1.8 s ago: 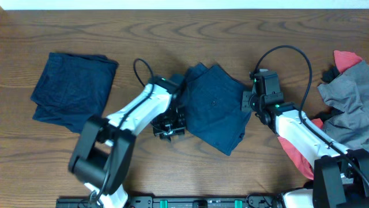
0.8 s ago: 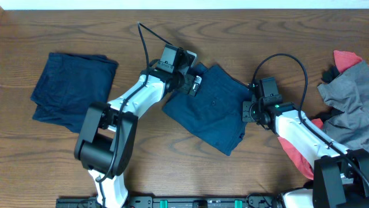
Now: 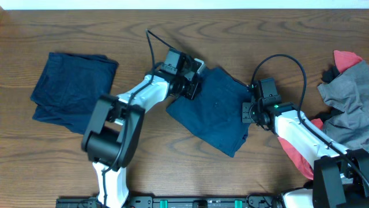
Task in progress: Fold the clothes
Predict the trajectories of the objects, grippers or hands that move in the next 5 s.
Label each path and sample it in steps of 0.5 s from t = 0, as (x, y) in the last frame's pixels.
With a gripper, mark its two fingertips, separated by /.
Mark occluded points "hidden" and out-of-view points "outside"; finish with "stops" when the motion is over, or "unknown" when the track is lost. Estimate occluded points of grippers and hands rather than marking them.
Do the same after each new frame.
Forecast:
folded navy blue shorts: (212, 110) (140, 76) (86, 68) (70, 76) (70, 81) stops
robot's left gripper: (200, 88)/(200, 88) (129, 48)/(130, 48) (45, 60)/(45, 59) (37, 71)/(40, 68) (29, 79)/(47, 66) (56, 76)/(73, 65) (121, 111)/(142, 105) (127, 141)/(152, 137) (120, 127)/(147, 128) (104, 133)/(137, 136) (104, 134)/(137, 137)
robot's right gripper: (245, 112)/(251, 112) (252, 118)/(259, 119) (252, 118)/(259, 119) (252, 118)/(259, 119) (252, 119)/(259, 120) (244, 117)/(259, 118) (231, 126)/(255, 129) (233, 146)/(259, 153) (243, 128)/(272, 130) (255, 127)/(286, 131) (255, 127)/(286, 130)

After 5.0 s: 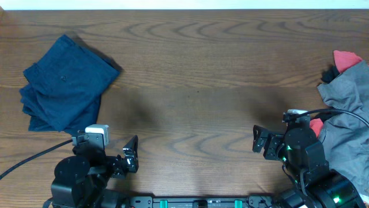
robot's left gripper: (104, 134)/(137, 137) (104, 134)/(137, 137) (104, 135)/(137, 137) (104, 135)/(137, 137) (104, 135)/(137, 137) (104, 135)/(137, 137) (104, 135)/(137, 138) (94, 142)/(125, 138) (96, 118)/(126, 115) stops
robot's right gripper: (255, 127)/(286, 130) (267, 125)/(299, 130) (266, 121)/(297, 120) (260, 118)/(291, 115) stops

